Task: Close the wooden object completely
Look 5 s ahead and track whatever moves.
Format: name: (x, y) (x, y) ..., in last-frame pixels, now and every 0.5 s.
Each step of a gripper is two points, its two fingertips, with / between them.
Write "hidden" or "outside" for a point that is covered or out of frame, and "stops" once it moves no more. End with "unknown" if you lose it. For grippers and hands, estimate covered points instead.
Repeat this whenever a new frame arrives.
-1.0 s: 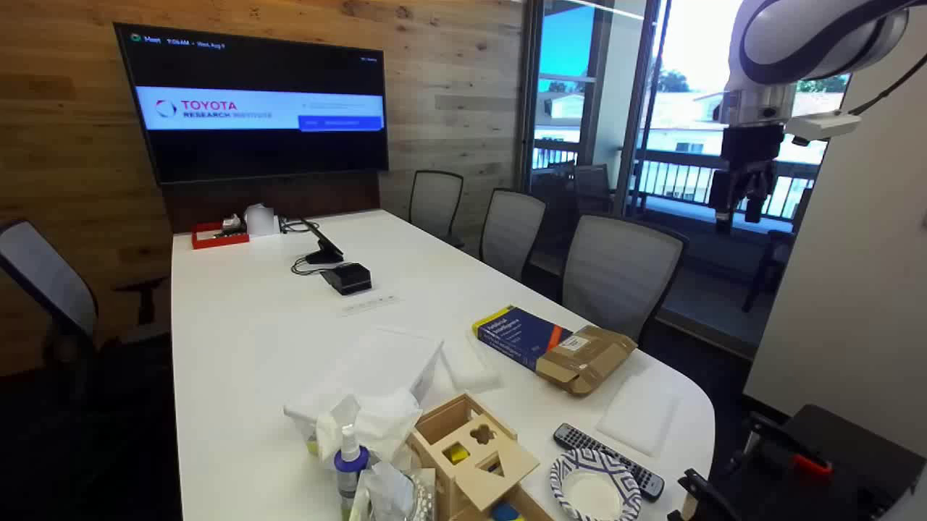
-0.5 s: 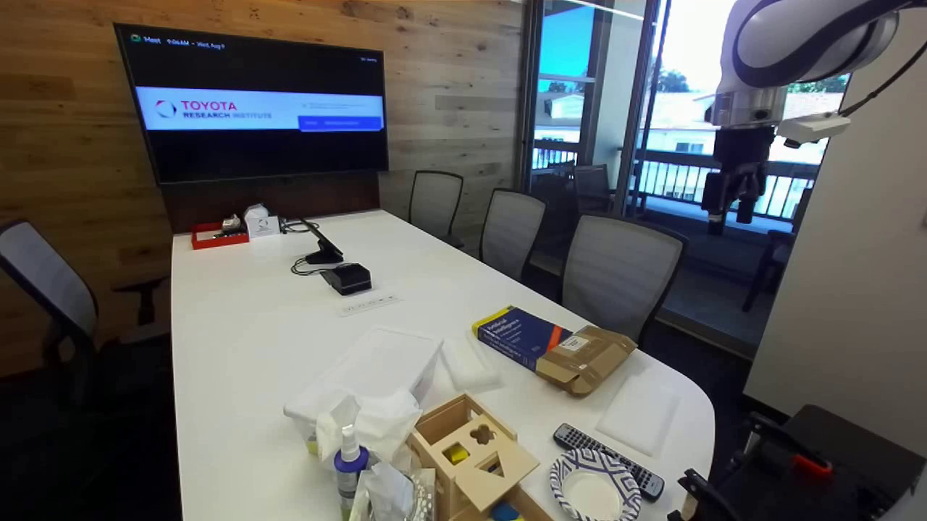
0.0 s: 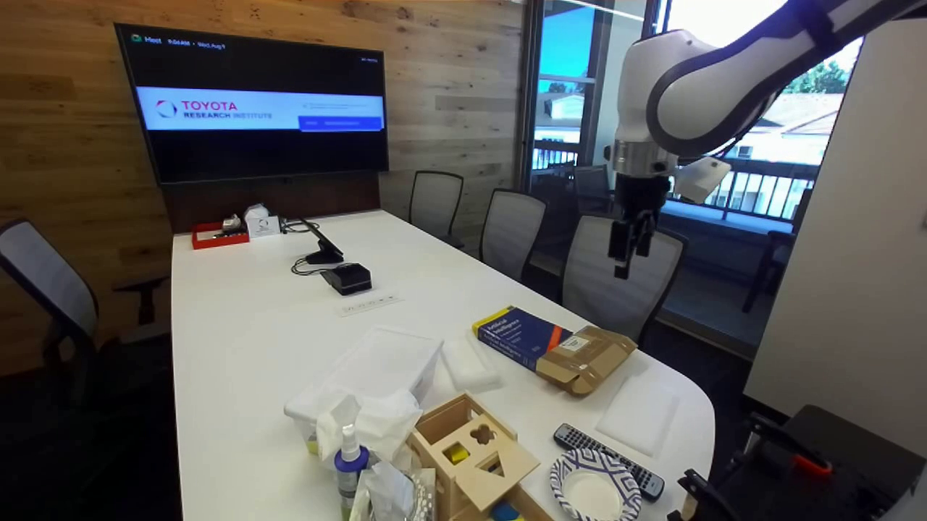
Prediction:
wooden lid with shape cutouts: (484, 459) (484, 459) (484, 459) (484, 459) (482, 457) (478, 452) (467, 439) (455, 426) stops
gripper: (642, 253)/(623, 274) (581, 324)/(565, 352) (563, 404)/(537, 436) (553, 464)/(517, 497) (539, 493)/outside (530, 494)/outside (512, 464)/(476, 497) (502, 448)/(468, 481) (499, 448)/(466, 481) (513, 385)/(488, 416) (536, 291)/(528, 318)

